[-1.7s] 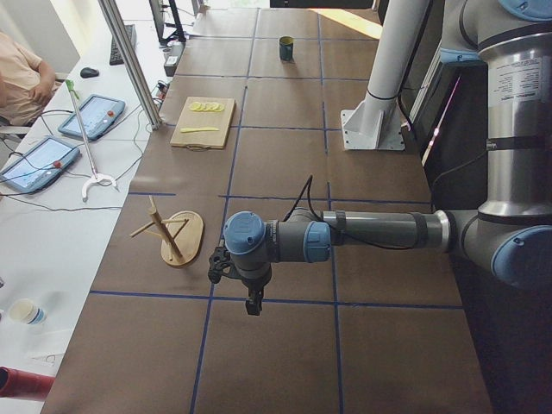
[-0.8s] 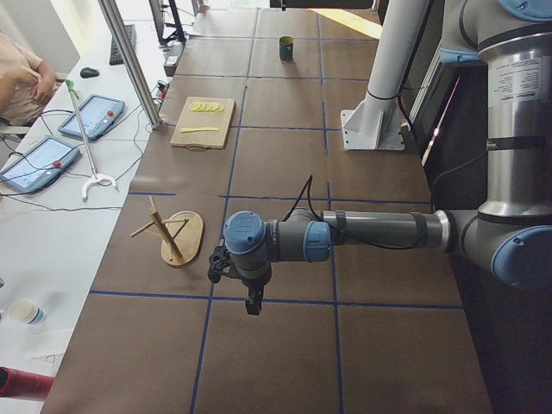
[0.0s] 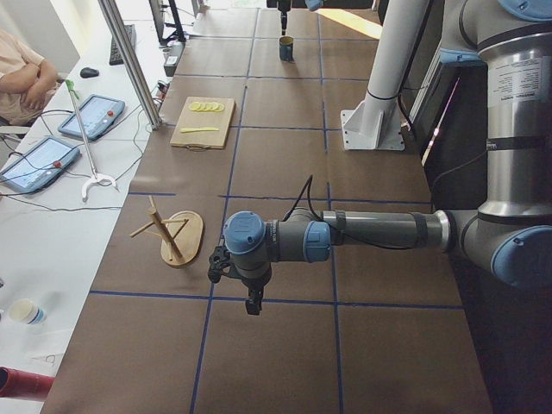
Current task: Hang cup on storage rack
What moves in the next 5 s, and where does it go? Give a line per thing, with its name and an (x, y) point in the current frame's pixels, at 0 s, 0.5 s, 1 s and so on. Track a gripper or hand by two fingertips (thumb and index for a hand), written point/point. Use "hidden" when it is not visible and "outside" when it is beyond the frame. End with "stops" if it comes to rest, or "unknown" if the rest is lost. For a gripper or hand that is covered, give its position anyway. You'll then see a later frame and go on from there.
dark teal cup: (286, 48) (286, 48) (286, 48) (283, 54) (279, 61) (275, 68) (276, 91) (281, 112) (285, 120) stops
hand on the right: (25, 99)/(27, 107) (27, 98)/(28, 105) (28, 97)/(30, 104) (25, 93)/(26, 101) (20, 88)/(20, 97) (15, 83)/(14, 93) (9, 81)/(7, 90) (8, 81)/(5, 90) (9, 82)/(7, 91) stops
robot's right gripper: (285, 34)/(284, 27) (287, 41)/(287, 35) (288, 45)/(290, 41) (291, 47)/(292, 45) (287, 49)/(287, 48) (276, 61)/(277, 61) (279, 86)/(279, 85) (288, 111)/(288, 110) (289, 115)/(290, 114) (286, 115)/(289, 110) (276, 91)/(283, 81)

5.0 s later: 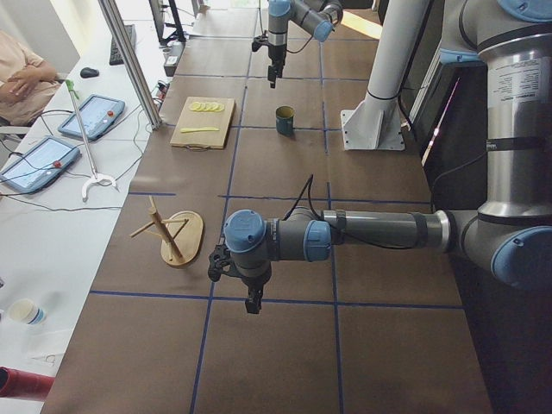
robot's left gripper: (258, 307)/(264, 276) (248, 300)/(257, 270) (232, 291)/(245, 262) (224, 274)/(241, 249) (220, 233)/(240, 214) (232, 173)/(253, 161) (258, 137)/(276, 129) (281, 128)/(297, 120) (287, 131)/(302, 123) (281, 134)/(295, 126) (282, 130)/(296, 123)
robot's right gripper: (275, 88)/(281, 78) (253, 50)/(256, 40) (264, 22)/(262, 13) (289, 1)/outside outside stops

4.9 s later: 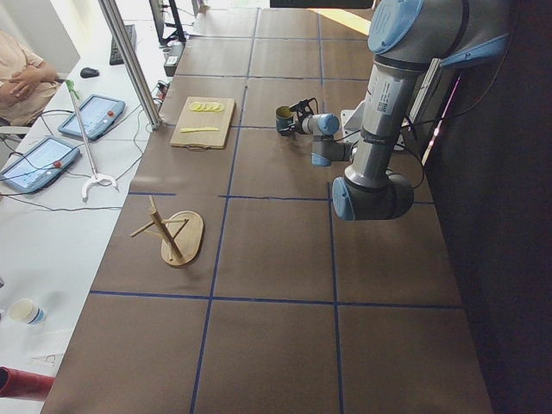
dark teal cup: (285, 120) (283, 117) (281, 114) (263, 110) (240, 106) (216, 102) (196, 115) (178, 136) (159, 158) (152, 170) (153, 178)
hand on the right: (10, 81)/(10, 91) (10, 81)/(10, 91) (10, 81)/(10, 91) outside outside outside outside outside (1, 19)/(2, 7) stops
robot's left gripper: (281, 131)/(296, 123) (283, 128)/(294, 122) (285, 124)/(289, 122) (284, 109)/(287, 107) (268, 103)/(270, 98) (238, 101)/(238, 95) (206, 103)/(204, 97) (180, 118)/(175, 114) (163, 149)/(158, 146) (163, 167)/(158, 166) (163, 176)/(157, 175)

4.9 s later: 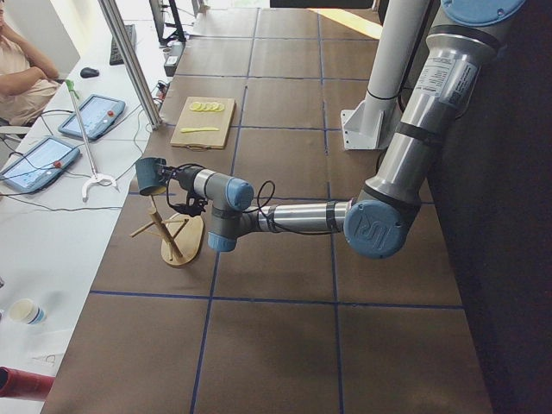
dark teal cup: (152, 176) (156, 185) (160, 195) (163, 203) (161, 205) stops
hand on the right: (1, 19)/(2, 7) (1, 23)/(1, 13) (1, 26)/(0, 19) (1, 29)/(0, 23) (1, 29)/(0, 23) (1, 31)/(0, 25) (2, 35)/(0, 29) (2, 36)/(0, 30) (2, 34)/(0, 29) (2, 35)/(0, 30) (4, 39)/(0, 35)
robot's left gripper: (162, 174)/(157, 173) (167, 186)/(162, 186) (173, 193)/(168, 193) (177, 197)/(171, 197) (186, 192)/(165, 188) (215, 181)/(195, 169) (229, 190)/(226, 162) (210, 217)/(222, 189) (180, 258)/(204, 239) (161, 318)/(192, 304) (213, 333)/(230, 303)

